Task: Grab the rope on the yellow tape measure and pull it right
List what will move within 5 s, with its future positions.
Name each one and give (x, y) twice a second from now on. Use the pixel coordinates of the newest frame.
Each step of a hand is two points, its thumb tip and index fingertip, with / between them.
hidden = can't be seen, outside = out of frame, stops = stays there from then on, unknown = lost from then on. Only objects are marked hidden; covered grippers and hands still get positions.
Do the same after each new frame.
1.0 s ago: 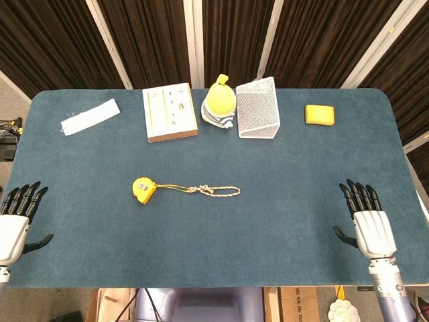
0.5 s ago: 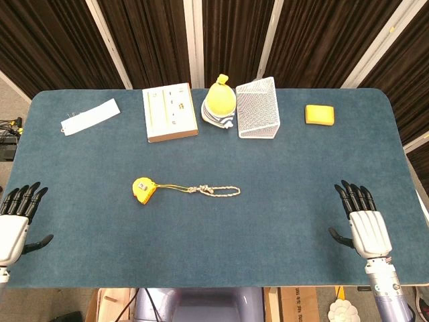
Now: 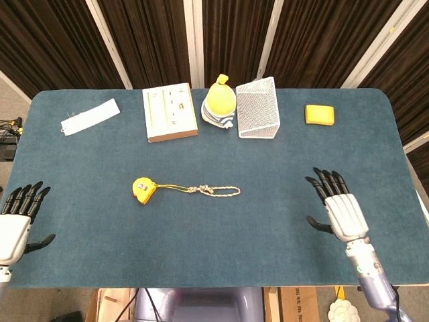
yellow tape measure: (143, 190) (143, 190) (143, 190) (143, 190) (143, 190) (143, 190) (143, 190) (143, 190) (153, 190) (175, 191) (207, 192)
braided rope loop: (212, 191) (212, 191) (212, 191) (212, 191) (212, 191) (212, 191) (212, 191) (213, 191) (224, 188) (247, 185) (280, 179)
right robot hand: (307, 217)/(306, 177) (269, 199)/(267, 187) (253, 198)/(253, 189) (244, 199)/(244, 192) (239, 197)/(239, 192) (236, 196)/(236, 191) (235, 195)/(235, 191) (236, 194)/(236, 190) (252, 190)/(252, 186) (278, 185)/(278, 181) (312, 176)/(312, 172)

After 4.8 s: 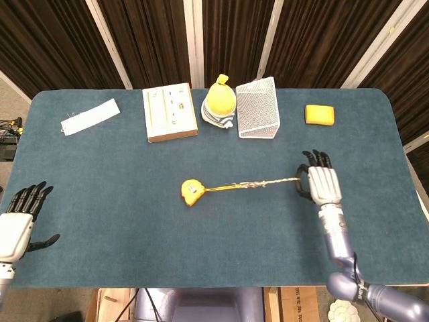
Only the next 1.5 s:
yellow tape measure: (192, 192) (228, 191) (261, 188) (288, 185)
braided rope loop: (265, 182) (301, 174) (336, 167) (363, 161)
right robot hand: (297, 181)/(298, 177) (334, 168)/(334, 164) (368, 159)/(370, 155) (396, 152)/(399, 147)

